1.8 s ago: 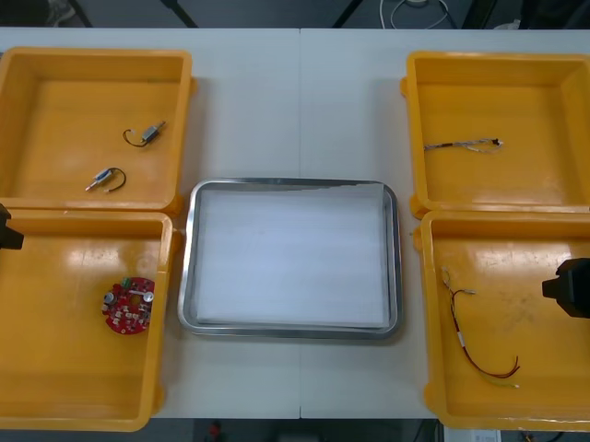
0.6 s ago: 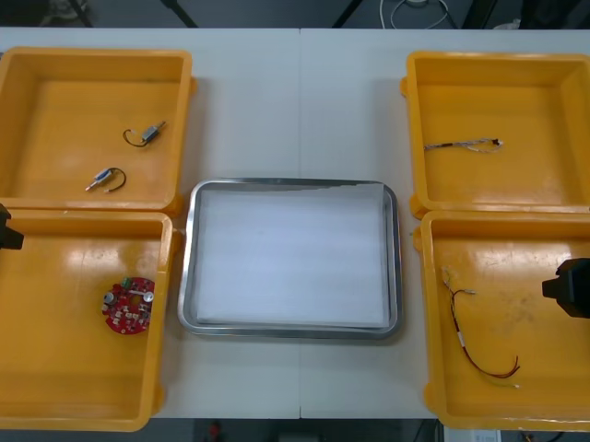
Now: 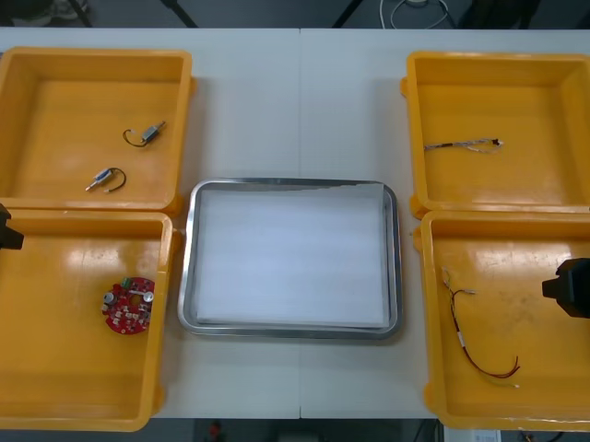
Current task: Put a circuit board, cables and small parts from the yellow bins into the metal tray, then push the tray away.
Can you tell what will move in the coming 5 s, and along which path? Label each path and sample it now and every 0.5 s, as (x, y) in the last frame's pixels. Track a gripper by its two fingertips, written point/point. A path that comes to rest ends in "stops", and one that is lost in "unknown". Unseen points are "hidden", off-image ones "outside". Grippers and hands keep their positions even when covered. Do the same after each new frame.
robot's left gripper: (21, 243)/outside (21, 243)/outside (21, 243)/outside (21, 243)/outside (21, 244)/outside (37, 261)/(1, 260) (83, 277)/(52, 275) (113, 284)/(82, 283) (127, 289)/(98, 288) (127, 293)/(99, 293) (118, 298)/(109, 298)
robot's right gripper: (543, 291)/(580, 293) (543, 291)/(580, 293) (543, 291)/(580, 293) (543, 291)/(580, 293) (546, 290)/(583, 292) (541, 310)/(577, 311) (504, 328)/(538, 326) (463, 340)/(494, 335) (450, 352)/(479, 348) (450, 345)/(471, 342) (463, 345)/(463, 344)

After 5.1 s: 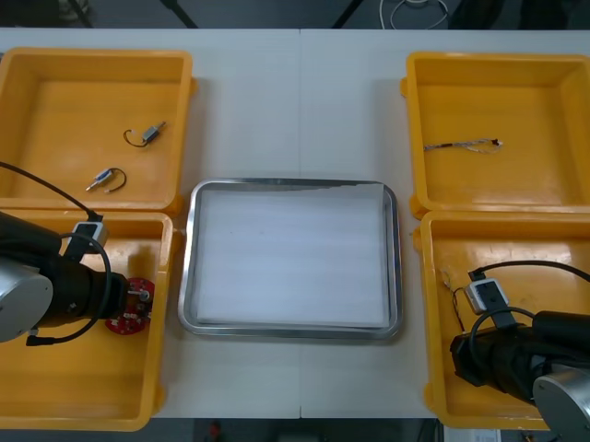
red circuit board: (128, 306) (114, 291) (100, 277) (94, 262) (149, 256) (204, 269) (222, 278) stops
red and black cable: (475, 335) (505, 321) (536, 307) (559, 291) (548, 264) (538, 257) (536, 256) (536, 256) (535, 256) (490, 255) (419, 245)
robot's left gripper: (118, 298)/(108, 298) (116, 297)/(106, 297) (72, 283)/(62, 283) (79, 253)/(68, 253) (134, 251)/(123, 252) (193, 263)/(182, 263) (205, 271)/(196, 270) (217, 271)/(200, 271) (225, 270)/(195, 271) (221, 267)/(189, 267) (179, 211)/(145, 219)
robot's right gripper: (463, 344)/(464, 344) (496, 350)/(497, 350) (559, 349)/(560, 349) (569, 315)/(570, 314) (554, 280)/(555, 279) (545, 271)/(546, 270) (544, 272)/(545, 271) (544, 272)/(545, 271) (543, 272)/(544, 272) (497, 270)/(498, 269) (422, 256)/(423, 255)

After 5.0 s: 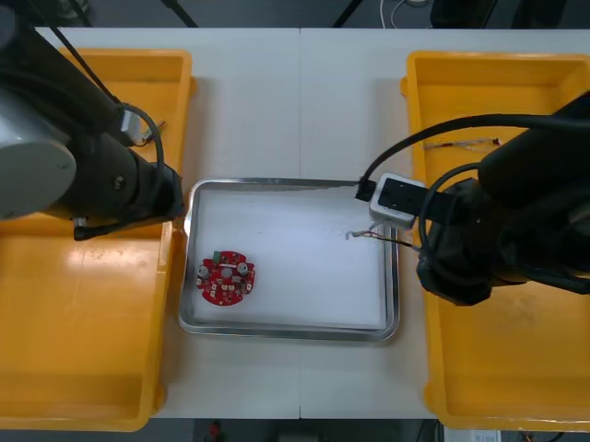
red and black cable: (419, 245) (366, 266) (329, 281) (321, 287) stops
small solenoid with black wire: hidden hidden (106, 179) (106, 179) (106, 179) (106, 179) (98, 168) (89, 156) (115, 155) (178, 189) (219, 213)
robot's left gripper: (179, 211)/(145, 219) (120, 164)/(85, 167) (101, 140)/(69, 142) (104, 164)/(76, 158) (111, 174)/(84, 168) (117, 182)/(92, 175) (112, 181)/(103, 179) (84, 163)/(75, 162) (113, 154)/(102, 155) (182, 198)/(171, 198) (224, 219)/(215, 218)
robot's right gripper: (422, 256)/(423, 255) (352, 262)/(352, 261) (328, 283)/(328, 282) (325, 300)/(327, 290) (327, 302)/(331, 271) (345, 282)/(351, 248) (343, 235)/(357, 201) (406, 174)/(430, 148) (466, 143)/(497, 126) (496, 155)/(529, 144) (507, 130)/(541, 125)

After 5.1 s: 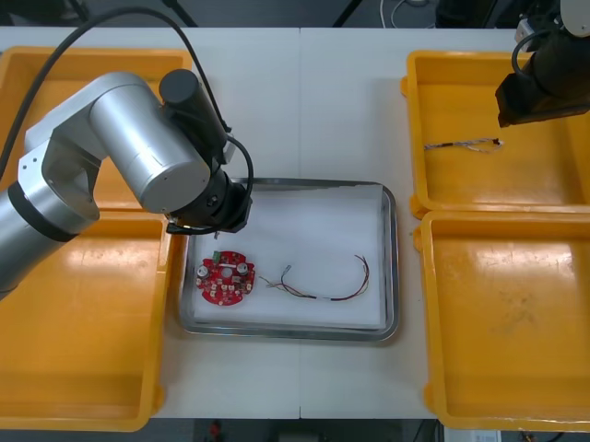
robot's left gripper: (228, 221)/(219, 220) (232, 226)/(223, 225) (242, 226)/(214, 223) (244, 224)/(216, 222) (222, 202)/(190, 200) (173, 166)/(143, 155) (152, 139)/(125, 131) (147, 133)/(125, 121) (145, 127)/(123, 117) (154, 127)/(131, 118) (161, 136)/(141, 126)
robot's right gripper: (502, 125)/(535, 120) (489, 118)/(516, 104) (475, 121)/(491, 98) (474, 132)/(481, 106) (469, 148)/(478, 124) (456, 146)/(465, 123) (442, 158)/(451, 136) (455, 157)/(462, 135) (454, 155)/(461, 131) (457, 143)/(457, 143) (467, 144)/(467, 144)

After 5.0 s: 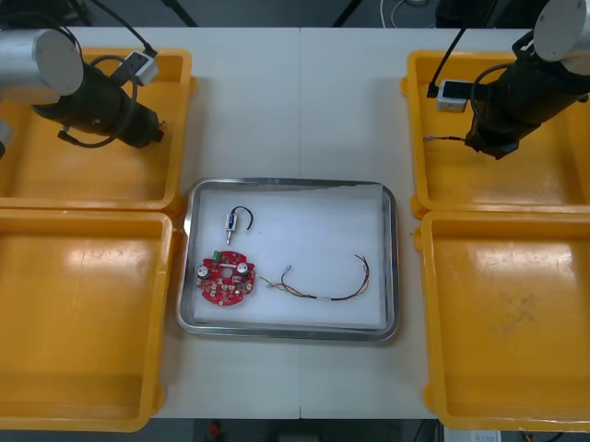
grey wire bundle: (468, 141) (453, 135) (438, 130) (397, 164) (357, 198) (334, 216) (329, 223) stops
small solenoid with black wire: (147, 134) (147, 134) (147, 134) (132, 128) (116, 121) (102, 115) (96, 117) (96, 117) (111, 122) (155, 149) (192, 176)
robot's left gripper: (161, 136)/(141, 126) (164, 143)/(144, 131) (159, 139)/(153, 136) (153, 141)/(148, 138) (126, 130)/(121, 126) (111, 118)/(104, 116) (109, 128)/(101, 126) (110, 127)/(101, 125) (121, 127)/(112, 124) (158, 158)/(148, 157) (222, 195)/(213, 194)
robot's right gripper: (467, 144)/(467, 144) (474, 144)/(474, 144) (444, 130)/(444, 130) (398, 153)/(398, 153) (358, 198)/(358, 197) (330, 211)/(330, 211) (333, 234)/(336, 212) (339, 242)/(343, 212) (341, 206)/(357, 176) (383, 205)/(410, 183) (452, 197)/(486, 185)

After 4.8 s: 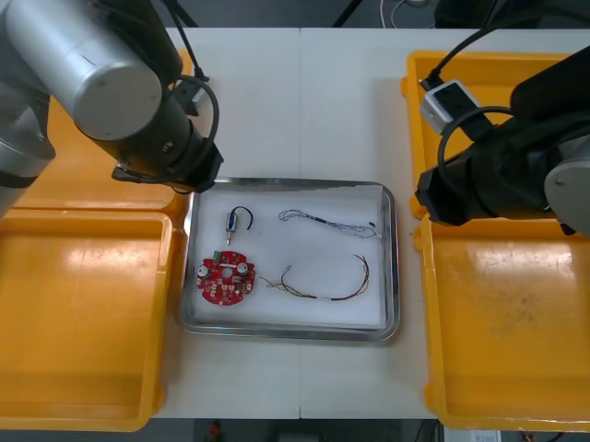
small solenoid with black wire: (192, 176) hidden hidden hidden (258, 226) stops
robot's left gripper: (199, 184)/(190, 182) (245, 209)/(236, 208) (265, 219)/(257, 218) (276, 224)/(248, 220) (272, 226)/(243, 221) (223, 188)/(189, 186) (136, 171)/(101, 168) (68, 179)/(32, 178) (33, 230)/outside (25, 252)/outside (25, 252)/outside
robot's right gripper: (420, 198)/(451, 181) (506, 209)/(542, 204) (546, 258)/(585, 258) (541, 273)/(579, 272) (535, 274)/(571, 274) (481, 264)/(512, 254) (412, 282)/(437, 260) (361, 311)/(378, 280) (307, 327)/(315, 293) (295, 348)/(298, 314) (281, 347)/(284, 315)

